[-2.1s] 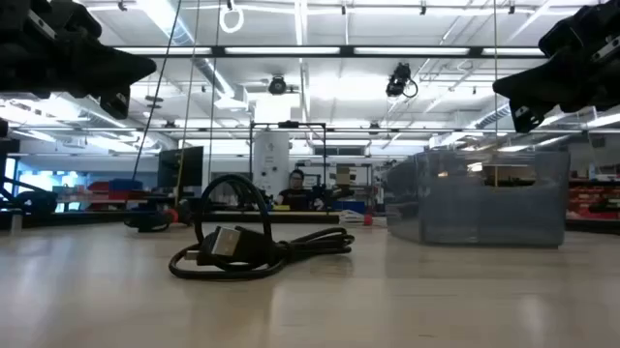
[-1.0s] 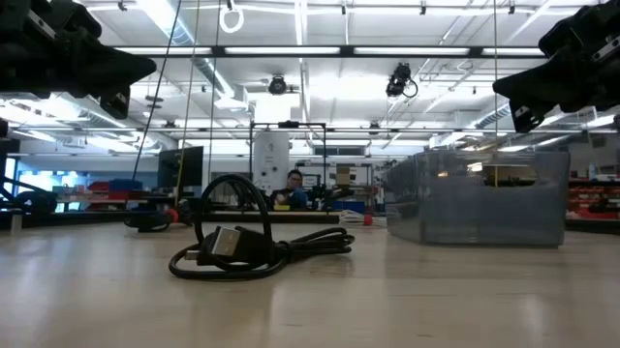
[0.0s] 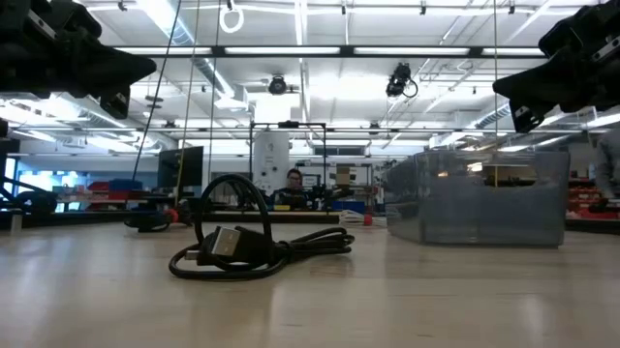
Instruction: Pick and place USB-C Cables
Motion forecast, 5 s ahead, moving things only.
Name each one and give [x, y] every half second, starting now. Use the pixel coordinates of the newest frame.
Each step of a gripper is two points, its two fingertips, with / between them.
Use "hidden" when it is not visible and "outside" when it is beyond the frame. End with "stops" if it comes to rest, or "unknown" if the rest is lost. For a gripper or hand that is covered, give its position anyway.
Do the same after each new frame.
robot's left gripper: [154, 68]/[153, 66] [154, 68]/[153, 66] [154, 68]/[153, 66] [154, 65]/[153, 63] [154, 53]/[152, 51] [152, 33]/[150, 31] [167, 13]/[167, 5] [222, 72]/[226, 71] [224, 102]/[227, 103] [227, 100]/[229, 100] [232, 90]/[235, 90]
robot's right gripper: [493, 87]/[492, 88] [493, 87]/[492, 88] [493, 87]/[492, 88] [489, 88]/[488, 88] [490, 39]/[489, 40] outside outside [368, 86]/[371, 84] [372, 172]/[371, 167] [369, 197]/[370, 193] [363, 203]/[363, 199]

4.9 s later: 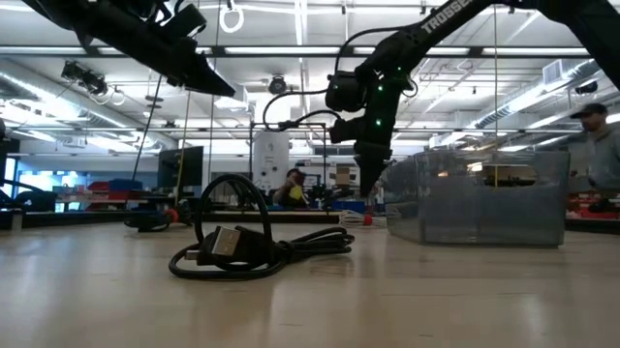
white coiled cable with red tie: [364, 218] [364, 218] [364, 218] [369, 187] [372, 119] [385, 88] [427, 106] [443, 143] [448, 209] [449, 229] [449, 229]
robot's right gripper: [359, 198]/[360, 194] [367, 223]/[366, 217] [366, 226]/[365, 222] [371, 209]/[370, 208] [358, 111]/[361, 112] [370, 88]/[375, 91] [437, 109]/[443, 110] [423, 144]/[431, 143] [424, 151]/[447, 148] [416, 104]/[450, 104] outside/[544, 2]

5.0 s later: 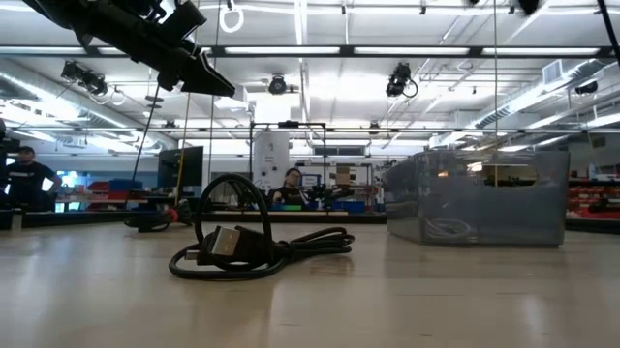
tightly bundled black cable: hidden hidden hidden hidden hidden [603, 83] [509, 54] [448, 110] [451, 137] [467, 194] [465, 229]
robot's right gripper: outside/[544, 2] outside outside outside outside outside [481, 82]/[487, 82] [415, 124]/[420, 123] [469, 143]/[474, 141] [470, 162]/[486, 158] [424, 127]/[443, 127]

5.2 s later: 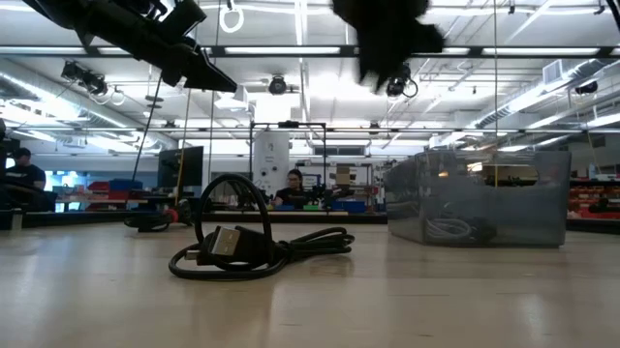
looped black USB cable with silver plug: [258, 240] [258, 240] [258, 240] [258, 240] [259, 240] [290, 215] [340, 173] [389, 130] [403, 131] [426, 143] [458, 189]
robot's left gripper: [235, 85]/[235, 88] [223, 103]/[219, 105] [199, 123]/[194, 119] [185, 131]/[180, 127] [187, 128]/[180, 125] [189, 127]/[182, 125] [193, 125]/[186, 126] [214, 100]/[208, 101] [233, 68]/[229, 73] [246, 19]/[246, 25] [240, 40]/[240, 47]
robot's right gripper: [355, 80]/[368, 90] [311, 83]/[306, 99] [278, 150]/[260, 153] [297, 179]/[275, 179] [324, 249]/[302, 240] [282, 221]/[280, 220] [311, 107]/[311, 108] [398, 119]/[400, 119] [388, 113]/[392, 113] [430, 141]/[432, 141] [451, 166]/[466, 161]

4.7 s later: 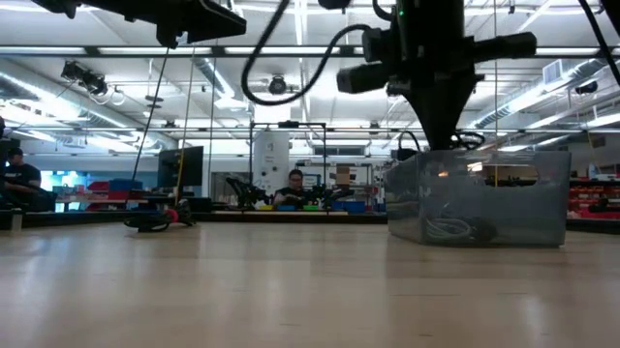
looped black USB cable with silver plug: [438, 151] [472, 215] [475, 216] [478, 217] stops
black coiled cable with red tie: [160, 218] [160, 218] [160, 218] [160, 218] [160, 218] [160, 218] [160, 218] [170, 214] [196, 203] [221, 193] [261, 151]
robot's left gripper: [245, 22]/[245, 28] [238, 47]/[237, 54] [231, 47]/[230, 53] [214, 71]/[212, 73] [177, 129]/[187, 128] [166, 193]/[175, 193] [156, 205]/[173, 205] [164, 220]/[183, 221] [180, 226]/[184, 226] [223, 209]/[223, 209] [272, 159]/[270, 159]
robot's right gripper: [439, 151]/[442, 150] [442, 167]/[468, 159] [376, 120]/[401, 116] [314, 98]/[332, 97] [282, 100]/[294, 98] [278, 102]/[288, 101] [272, 100]/[283, 99] [272, 100]/[282, 99] [273, 100]/[284, 100] [328, 93]/[334, 92] [381, 21]/[391, 40]

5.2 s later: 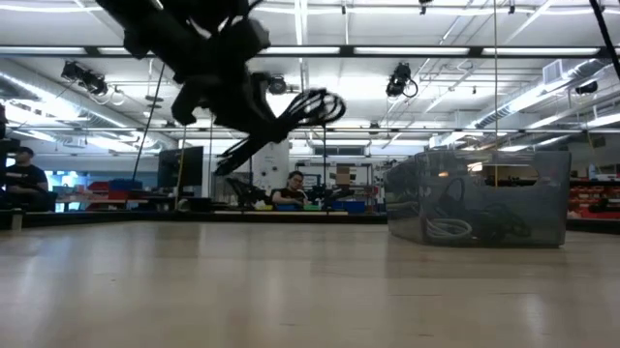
black coiled cable with red tie: [281, 127] [324, 79] [366, 56] [406, 71] [446, 92] [459, 101] [458, 120] [466, 146] [478, 187] [480, 195] [480, 195]
robot's left gripper: [286, 135]/[283, 137] [323, 60]/[319, 65] [367, 66]/[363, 75] [404, 74]/[400, 84] [443, 94]/[439, 104] [449, 112]/[445, 122] [447, 117]/[442, 129] [448, 113]/[439, 136] [441, 120]/[431, 145] [412, 122]/[407, 140] [334, 89]/[335, 87]
robot's right gripper: outside/[424, 2] outside outside outside outside outside outside outside outside outside outside

